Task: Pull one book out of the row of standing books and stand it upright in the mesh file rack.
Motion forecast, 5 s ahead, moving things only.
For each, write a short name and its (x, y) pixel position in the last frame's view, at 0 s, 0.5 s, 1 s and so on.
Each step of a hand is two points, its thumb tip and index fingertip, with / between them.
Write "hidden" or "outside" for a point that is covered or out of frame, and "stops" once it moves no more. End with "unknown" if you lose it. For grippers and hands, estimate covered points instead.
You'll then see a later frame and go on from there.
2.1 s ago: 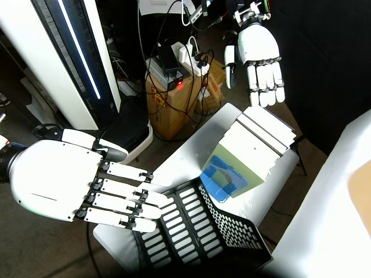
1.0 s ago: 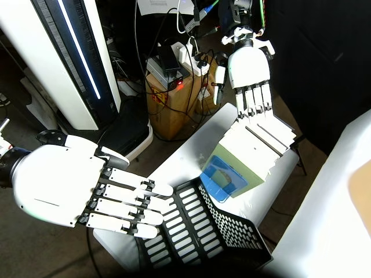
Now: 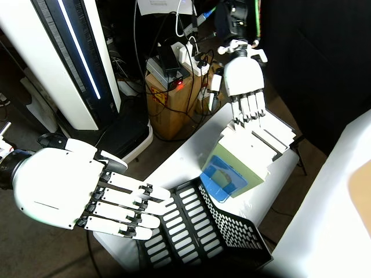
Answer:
cream book with patterned cover: (245, 147) (241, 144) (233, 139) (225, 134) stops
left robot hand: (126, 167)/(169, 195) (126, 169)/(169, 196) (125, 169)/(167, 197) (123, 170)/(165, 199) (138, 150)/(174, 168) (152, 131)/(183, 137) (169, 120)/(198, 114) (187, 109)/(212, 92) (195, 105)/(221, 86) (202, 100)/(229, 81) (205, 107)/(231, 89)
right robot hand: (210, 111)/(238, 131) (203, 107)/(231, 123) (192, 97)/(219, 116) (183, 89)/(205, 111) (194, 85)/(219, 104) (205, 81)/(234, 98) (224, 81)/(253, 97) (243, 81)/(272, 96) (248, 76)/(276, 89) (252, 71)/(280, 82) (254, 68)/(282, 78)

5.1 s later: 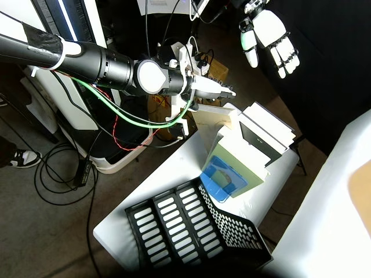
cream book with patterned cover: (222, 134) (222, 134) (224, 134) (224, 135) (222, 139) (219, 138) (218, 135) (218, 128) (219, 123) (220, 119) (216, 118)
black-covered book: (255, 142) (255, 142) (255, 142) (256, 143) (258, 143) (262, 145) (266, 149) (271, 155) (271, 154) (266, 149) (253, 139)
left robot hand: (205, 109)/(231, 92) (204, 118)/(232, 103) (204, 119)/(235, 105) (203, 120)/(236, 107) (196, 128)/(234, 115) (195, 128)/(225, 120) (192, 123)/(221, 116) (190, 118)/(218, 109) (190, 111)/(215, 104) (187, 108)/(212, 101) (186, 106)/(213, 99)
right robot hand: (254, 67)/(283, 78) (254, 68)/(283, 78) (253, 69)/(281, 79) (253, 72)/(282, 83) (255, 83)/(284, 97) (251, 84)/(282, 100) (251, 83)/(281, 99) (250, 83)/(280, 98) (249, 83)/(279, 99) stops

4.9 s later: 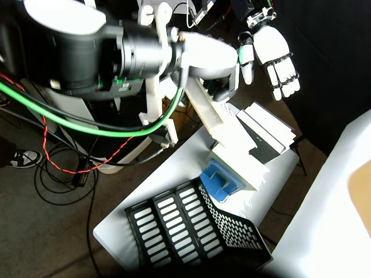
cream book with patterned cover: (218, 117) (208, 120) (193, 144) (183, 167) (192, 189) (201, 211) (208, 230) (211, 236) (215, 242) (216, 246) (209, 242)
black-covered book: (255, 140) (246, 136) stops
green-covered book: (233, 170) (234, 164) stops
left robot hand: (187, 105)/(213, 98) (184, 109)/(214, 100) (171, 128)/(207, 127) (163, 148)/(204, 153) (174, 174)/(213, 179) (186, 200)/(221, 204) (196, 222)/(229, 226) (198, 228)/(232, 234) (200, 235)/(234, 243) (200, 240)/(235, 250) (196, 242)/(236, 250)
right robot hand: (248, 84)/(278, 100) (248, 86)/(277, 103) (248, 86)/(276, 103) (247, 87)/(275, 104) (245, 89)/(272, 106) (242, 90)/(269, 107) (240, 92)/(267, 109) (239, 93)/(266, 110) (238, 94)/(265, 111) (237, 95)/(263, 112) (235, 96)/(262, 113)

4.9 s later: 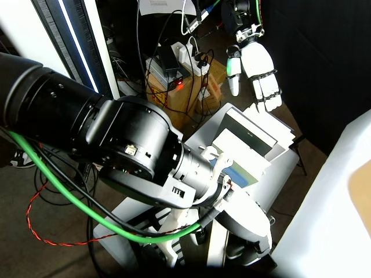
cream book with patterned cover: (212, 243) (196, 236) (188, 233) (188, 233) (188, 233) (188, 233) (188, 233) (188, 233) (196, 232) (217, 231) (213, 231)
left robot hand: (198, 243)/(230, 253) (190, 240)/(260, 241) (185, 237)/(277, 234) (168, 204)/(278, 200) (169, 191)/(252, 190) (138, 196)/(179, 189) (107, 213)/(141, 207) (129, 224)/(155, 222) (152, 213)/(181, 215) (188, 215)/(215, 224) (194, 210)/(221, 216)
right robot hand: (235, 96)/(262, 113) (234, 96)/(261, 114) (233, 97)/(260, 114) (232, 97)/(259, 115) (233, 94)/(259, 111) (237, 89)/(263, 105) stops

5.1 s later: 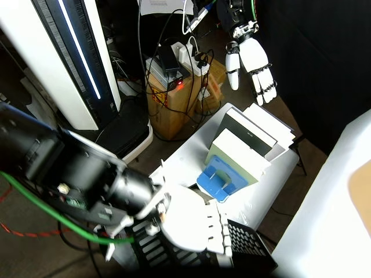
cream book with patterned cover: (212, 232) (191, 233) (189, 232) (202, 231) (216, 224) (212, 204) (210, 209) stops
left robot hand: (195, 209)/(222, 214) (188, 202)/(219, 205) (136, 185)/(159, 182) (158, 206)/(178, 206) (190, 222)/(215, 229) (193, 213)/(221, 221) (187, 196)/(217, 203) (172, 174)/(209, 189) (158, 152)/(200, 174) (151, 144)/(197, 168) (149, 145)/(198, 169)
right robot hand: (235, 90)/(260, 105) (234, 90)/(259, 105) (234, 90)/(259, 105) (234, 89)/(260, 104) (234, 89)/(260, 105) (234, 90)/(260, 105) (234, 88)/(260, 104) (236, 85)/(263, 101) (238, 82)/(266, 99) (237, 78)/(268, 93) (235, 72)/(267, 85)

